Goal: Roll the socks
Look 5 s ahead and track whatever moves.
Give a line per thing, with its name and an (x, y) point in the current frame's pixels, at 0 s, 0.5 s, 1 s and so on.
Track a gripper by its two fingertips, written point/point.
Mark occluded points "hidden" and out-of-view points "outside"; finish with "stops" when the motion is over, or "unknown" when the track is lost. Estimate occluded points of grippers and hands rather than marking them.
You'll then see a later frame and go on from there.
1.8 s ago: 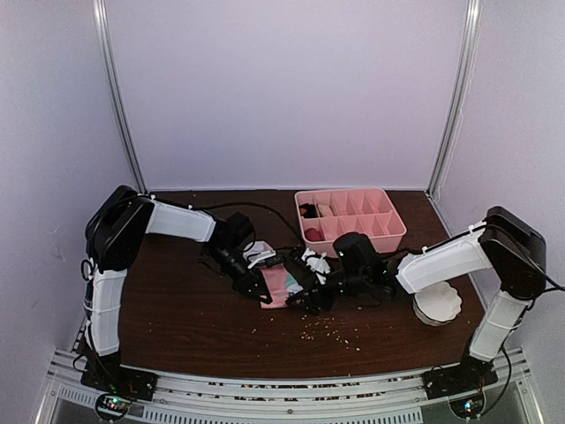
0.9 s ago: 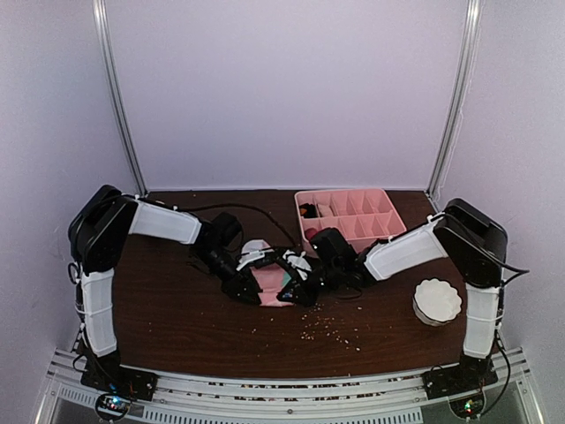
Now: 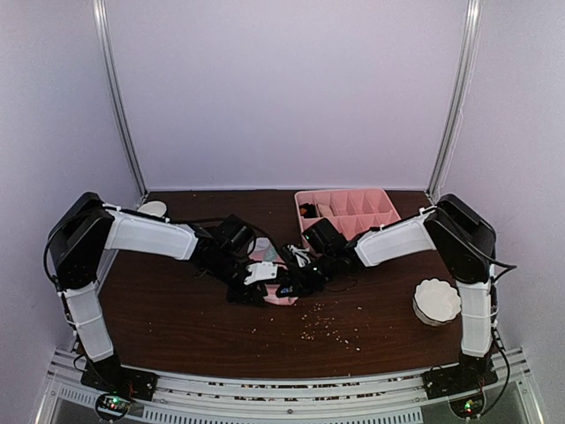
pink and teal sock: (272, 272) (274, 272) (280, 274) (290, 276) (292, 277) (293, 276) (292, 274) (290, 274) (287, 276) stops
robot's left gripper: (266, 296)/(265, 305) (268, 293)/(267, 306) (270, 297)/(269, 300) (281, 301)/(281, 304) (282, 304)/(281, 307) (278, 307)/(277, 309) (277, 306)/(277, 308) (269, 302)/(269, 304) (246, 240)/(250, 269) (249, 260)/(250, 288) (270, 290)/(266, 306)
robot's right gripper: (279, 296)/(281, 296) (278, 298)/(280, 298) (276, 298)/(279, 299) (296, 304)/(304, 305) (312, 308)/(337, 286) (309, 301)/(332, 279) (290, 307)/(299, 294) (289, 301)/(291, 299) (290, 301)/(292, 300) (283, 304)/(285, 304) (280, 305)/(282, 306)

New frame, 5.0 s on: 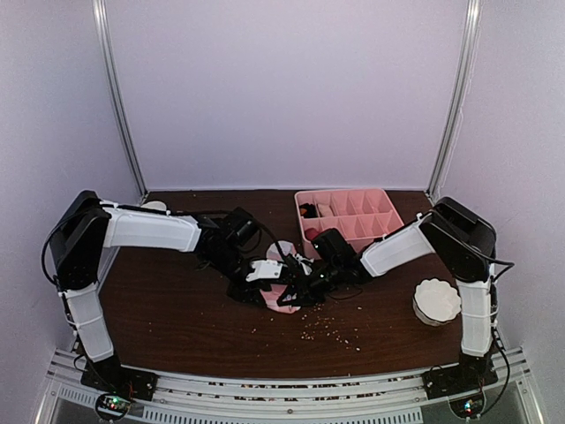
pink and teal sock: (283, 278) (283, 279) (279, 283) (279, 284) (280, 284) (281, 284) (281, 283) (278, 286) stops
robot's left gripper: (270, 291)/(266, 307) (275, 289)/(269, 310) (269, 298)/(263, 320) (271, 293)/(266, 314) (274, 299)/(269, 317) (272, 308)/(271, 309) (274, 305)/(274, 306) (270, 308)/(270, 309) stops
robot's right gripper: (280, 305)/(282, 306) (279, 306)/(282, 307) (278, 309)/(280, 310) (278, 310)/(280, 311) (278, 310)/(280, 311) (279, 310)/(281, 311) (290, 305)/(301, 307) (325, 278)/(354, 269) (320, 277)/(350, 261) (301, 311)/(312, 284) (279, 320)/(277, 299)

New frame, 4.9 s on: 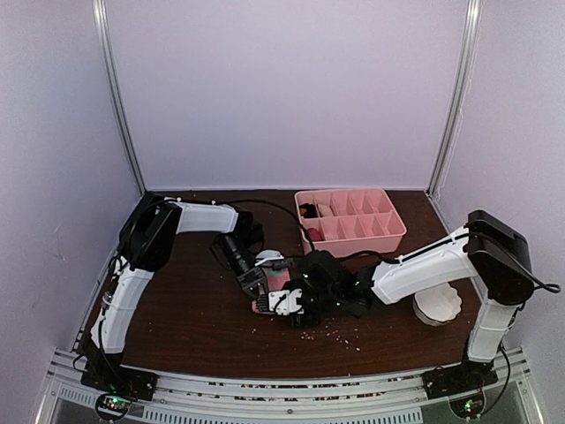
pink and teal sock: (275, 286) (270, 288) (267, 292) (263, 296) (264, 295) (265, 295) (270, 295) (286, 297) (295, 290) (297, 291) (291, 294)
robot's left gripper: (268, 307)/(268, 307) (265, 312)/(265, 312) (262, 314)/(257, 318) (249, 260)/(250, 288) (224, 261)/(231, 290) (251, 286)/(249, 303) (259, 303)/(259, 304) (273, 309)/(273, 310) (287, 304)/(287, 305) (289, 303)/(289, 304) (280, 306)/(280, 307)
robot's right gripper: (280, 319)/(278, 297) (277, 318)/(275, 303) (272, 319)/(272, 313) (267, 321)/(268, 317) (269, 316)/(270, 314) (270, 311)/(272, 312) (272, 312)/(275, 313) (283, 317)/(285, 319) (287, 302)/(306, 305) (309, 303)/(331, 297) (332, 273)/(362, 263)

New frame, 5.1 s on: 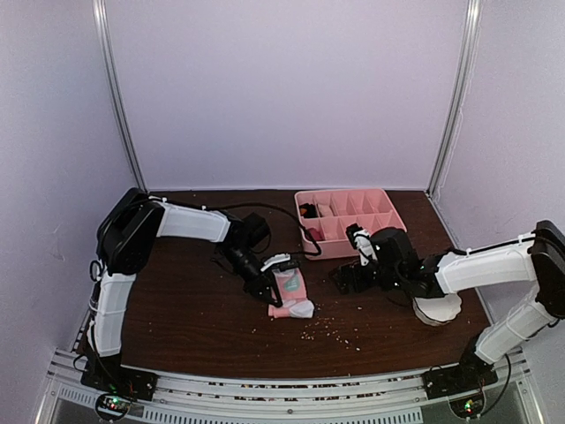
pink and teal sock: (290, 294) (284, 298) (279, 299) (268, 301) (254, 304) (252, 304) (258, 306) (271, 306) (290, 303) stops
robot's left gripper: (279, 307)/(279, 307) (274, 312)/(274, 312) (271, 314)/(271, 314) (254, 295)/(254, 299) (238, 270)/(238, 276) (241, 292)/(239, 300) (244, 305)/(242, 312) (261, 309)/(260, 310) (280, 310)/(280, 311) (284, 309)/(284, 310) (279, 307)/(279, 308)
robot's right gripper: (328, 276)/(357, 264) (294, 328)/(299, 292) (283, 321)/(283, 309) (270, 322)/(271, 316) (259, 319)/(260, 316) (254, 319)/(257, 318) (253, 318)/(255, 318) (271, 319)/(276, 320) (280, 315)/(297, 315) (304, 309)/(328, 301) (328, 286)/(351, 285)

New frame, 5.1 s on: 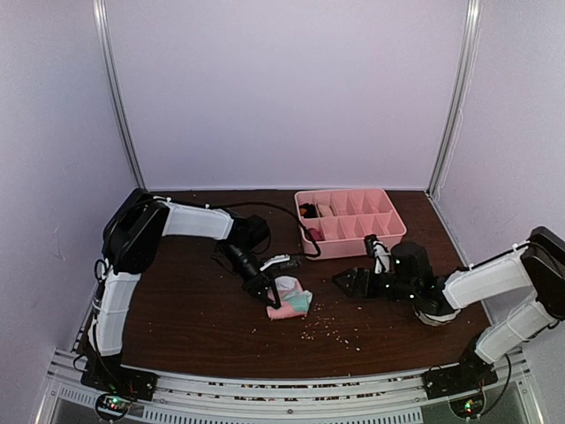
pink and teal sock: (289, 299) (285, 301) (281, 302) (280, 303) (281, 301) (280, 300) (281, 300) (282, 299) (285, 293) (279, 275) (273, 262)
robot's left gripper: (277, 307)/(277, 308) (274, 310)/(274, 311) (272, 311)/(272, 311) (271, 311)/(271, 311) (262, 294)/(262, 299) (266, 284)/(263, 295) (273, 304)/(267, 319) (274, 298)/(269, 314) (273, 297)/(272, 300) (269, 237)/(267, 240) (264, 247)/(263, 249)
robot's right gripper: (334, 278)/(357, 278) (308, 289)/(328, 276) (287, 304)/(298, 291) (286, 310)/(290, 307) (289, 308)/(291, 308) (287, 307)/(290, 308) (285, 308)/(288, 310) (284, 306)/(287, 309) (289, 298)/(298, 306) (346, 219)/(372, 209) (286, 252)/(306, 218)

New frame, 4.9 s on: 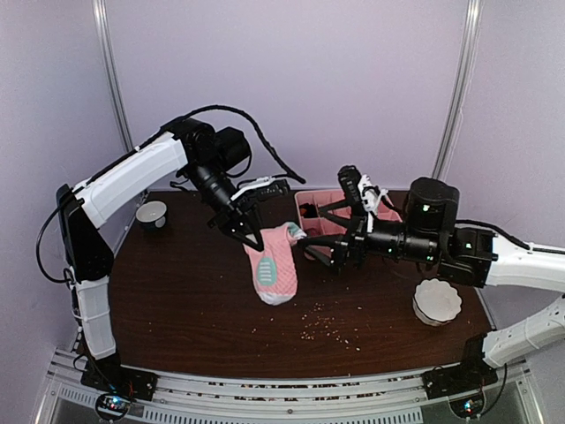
pink and teal sock: (273, 261) (273, 264) (271, 267) (271, 257) (263, 238) (256, 235) (252, 234) (250, 231) (247, 231) (244, 231) (246, 221)
robot's left gripper: (265, 246)/(263, 248) (262, 250)/(260, 252) (259, 256)/(254, 261) (227, 189)/(227, 216) (261, 204)/(257, 248) (254, 192)/(255, 234) (242, 200)/(237, 239) (239, 188)/(236, 224) (239, 190)/(237, 227) (240, 204)/(233, 248) (239, 201)/(233, 224)
robot's right gripper: (298, 242)/(319, 211) (266, 256)/(283, 230) (269, 257)/(270, 254) (272, 250)/(274, 247) (257, 222)/(260, 221) (255, 222)/(259, 223) (249, 218)/(252, 220) (246, 217)/(248, 220) (247, 221)/(248, 225) (245, 222)/(246, 226) (243, 215)/(244, 219)

